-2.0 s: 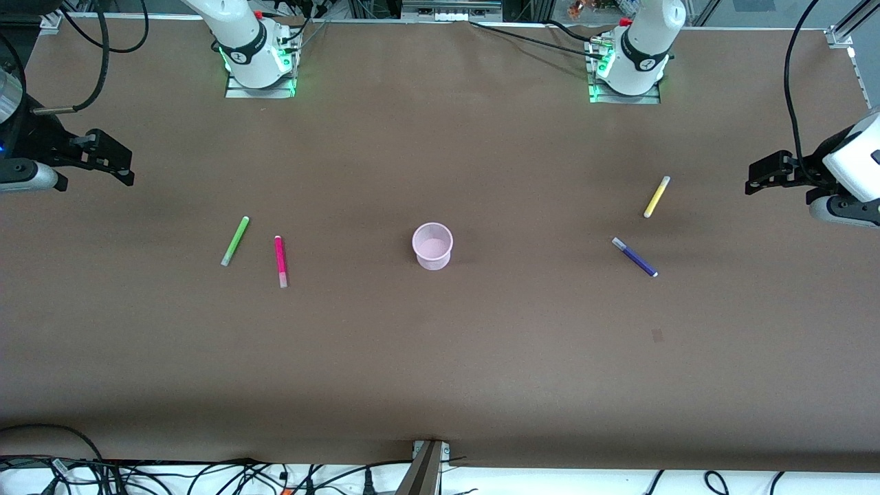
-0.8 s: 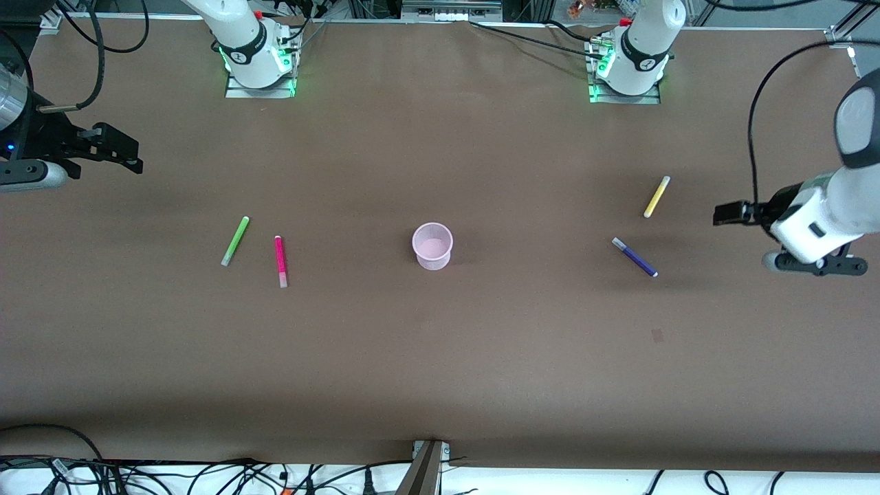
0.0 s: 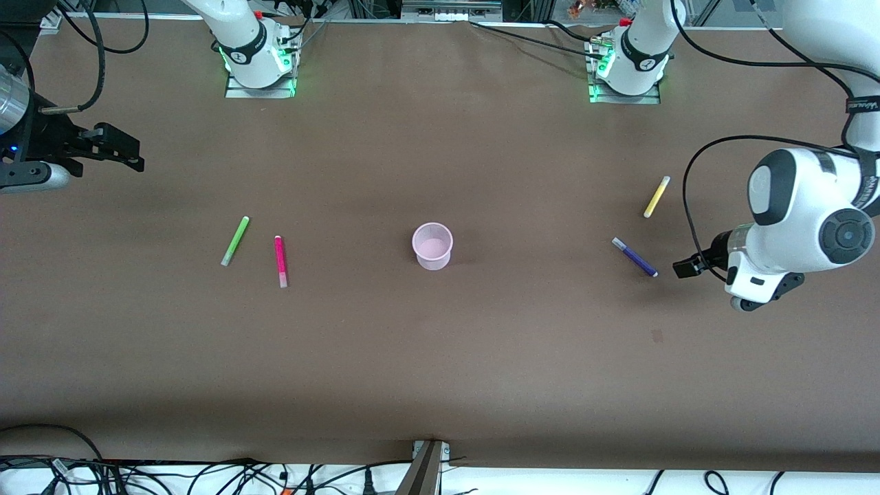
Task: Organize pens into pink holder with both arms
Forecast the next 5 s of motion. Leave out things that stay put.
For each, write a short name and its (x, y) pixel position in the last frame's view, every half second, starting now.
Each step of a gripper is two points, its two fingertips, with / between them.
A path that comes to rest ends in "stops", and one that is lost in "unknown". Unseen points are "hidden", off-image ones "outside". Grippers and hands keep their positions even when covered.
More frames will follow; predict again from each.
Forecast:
purple pen: (635, 257) (635, 257) (635, 257) (635, 257) (635, 257) (637, 254) (638, 260) (583, 252) (526, 244) (486, 239) (458, 236)
robot's left gripper: (675, 267)/(710, 248) (658, 267)/(688, 247) (644, 267)/(672, 248) (636, 265)/(654, 252) (632, 265)/(651, 253) (636, 262)/(641, 259) (637, 267)/(643, 264) (596, 255)/(601, 249) (530, 248)/(533, 241) (480, 249)/(483, 242) (459, 241)/(462, 235)

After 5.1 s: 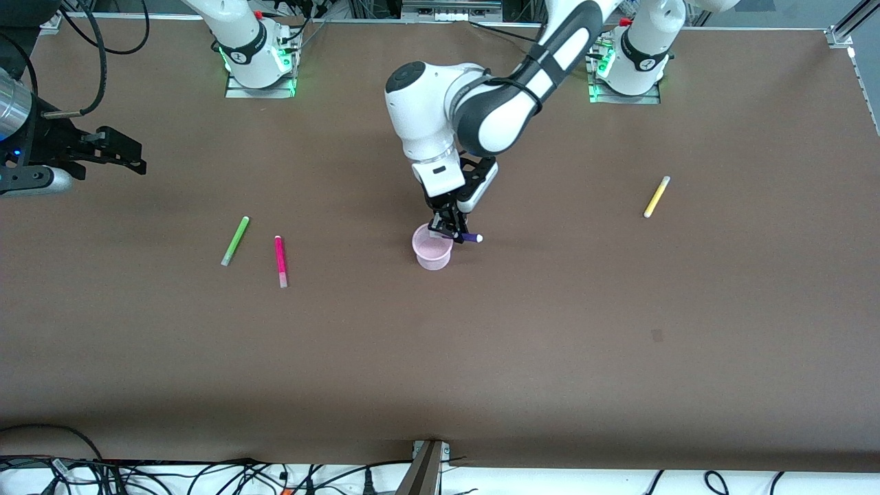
purple pen: (455, 235) (448, 238) (442, 241) (437, 244) stops
robot's left gripper: (458, 241)/(462, 235) (454, 248)/(458, 243) (446, 249)/(451, 244) (444, 249)/(451, 242) (437, 261)/(461, 236) (481, 261)/(511, 230) (573, 236)/(617, 212) (680, 212)/(732, 204) (731, 211)/(784, 215) (727, 215)/(779, 220) (721, 213)/(771, 218)
robot's right gripper: (86, 173)/(142, 169) (87, 173)/(142, 169) (85, 175)/(141, 171) (84, 184)/(140, 179) (90, 192)/(145, 187) (122, 217)/(171, 211) (143, 227)/(190, 219) (192, 237)/(233, 228) (235, 247)/(271, 240) (257, 245)/(288, 239) (270, 246)/(284, 243)

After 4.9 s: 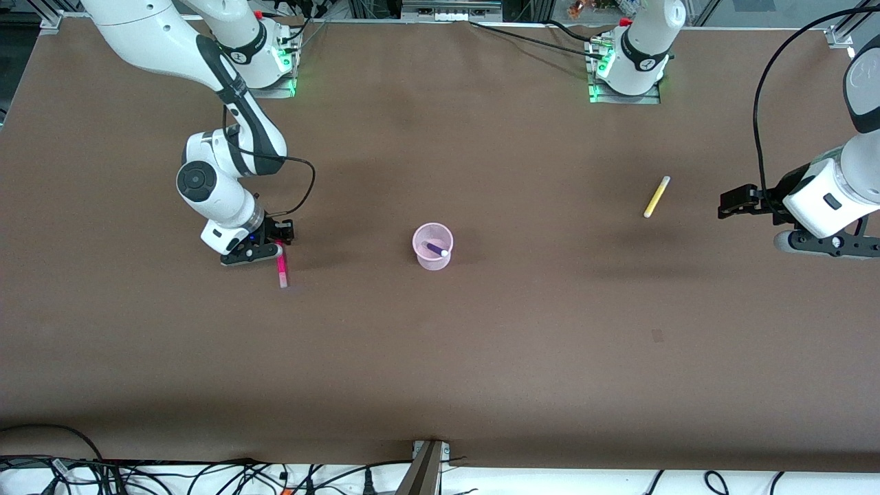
pink pen: (280, 261) (278, 263) (309, 249) (342, 235) (409, 209) (435, 219) (440, 226) (442, 229) (441, 233) (436, 237) (435, 238)
robot's right gripper: (267, 246)/(287, 242) (273, 245)/(279, 245) (283, 238)/(289, 239) (345, 211)/(351, 213) (420, 177)/(426, 180) (441, 202)/(447, 206) (446, 206)/(451, 210) (449, 209)/(454, 213) (448, 210)/(454, 215) (436, 208)/(458, 224) (397, 221)/(428, 239)

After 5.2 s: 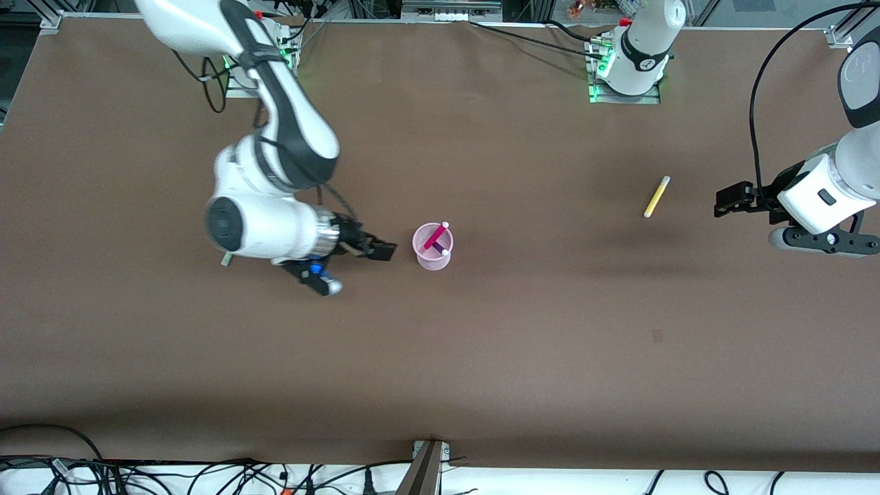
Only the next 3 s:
robot's right gripper: (359, 229)/(391, 248) (260, 219)/(299, 230) (148, 181)/(197, 180) (97, 150)/(152, 145) (83, 154)/(140, 149) (103, 170)/(159, 166) (91, 170)/(147, 168)

